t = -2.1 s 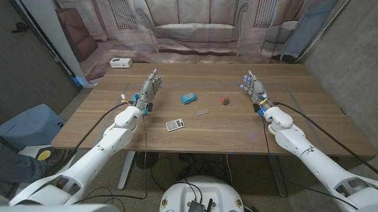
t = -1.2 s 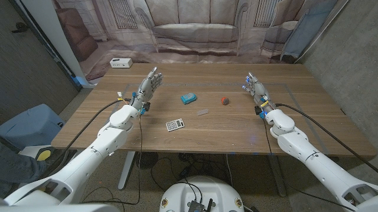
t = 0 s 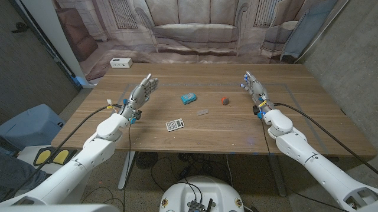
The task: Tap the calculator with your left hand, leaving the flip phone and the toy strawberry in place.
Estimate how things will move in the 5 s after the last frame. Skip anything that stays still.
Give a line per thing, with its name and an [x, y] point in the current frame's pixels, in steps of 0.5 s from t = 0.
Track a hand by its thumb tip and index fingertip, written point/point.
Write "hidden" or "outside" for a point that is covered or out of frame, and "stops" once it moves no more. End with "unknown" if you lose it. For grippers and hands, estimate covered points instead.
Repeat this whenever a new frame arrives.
left robot hand: [150, 74]/[157, 79] [148, 77]/[155, 81] [145, 79]/[154, 83] [143, 81]/[153, 85] [141, 85]/[151, 87] [141, 89]/[149, 90] [146, 91]/[151, 91] [152, 94]/[154, 91] [158, 99]/[156, 93] [165, 104]/[159, 94] [169, 105]/[160, 93]
right robot hand: [247, 71]/[245, 76] [249, 72]/[247, 77] [252, 72]/[249, 76] [255, 72]/[250, 76] [255, 71]/[250, 74] [252, 70]/[249, 74] [251, 70]/[247, 74] stops

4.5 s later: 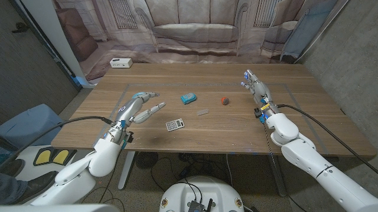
left robot hand: [165, 104]/[159, 94] [169, 105]/[160, 93] [173, 106]/[162, 92] [177, 108]/[165, 93] [181, 110]/[169, 96] [185, 113]/[172, 100] [186, 115]/[173, 103] [186, 117]/[174, 105] [186, 118]/[174, 106] stops
right robot hand: [248, 69]/[245, 74] [249, 71]/[246, 75] [250, 72]/[247, 76] [252, 72]/[249, 77] [254, 73]/[251, 78] [256, 74]/[253, 78] stops

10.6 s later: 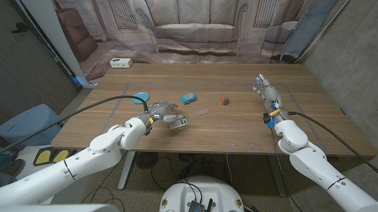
left robot hand: [188, 116]/[177, 106] [188, 113]/[178, 103] [188, 111]/[179, 101] [187, 106]/[178, 96] [185, 99]/[175, 91] [183, 92]/[172, 85] [181, 85]/[172, 81] [179, 78]/[172, 78] [175, 69]/[173, 72] [169, 63]/[174, 68] [164, 61]/[172, 67]

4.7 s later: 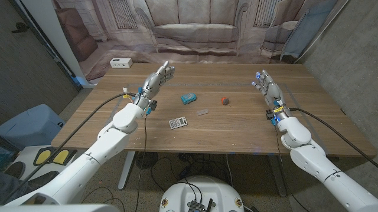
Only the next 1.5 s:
left robot hand: [167, 61]/[174, 68] [162, 61]/[171, 67] [161, 64]/[171, 71] [160, 67]/[171, 75]
right robot hand: [263, 70]/[258, 73] [262, 69]/[256, 73] [258, 72]/[253, 76] [255, 74]/[250, 78]

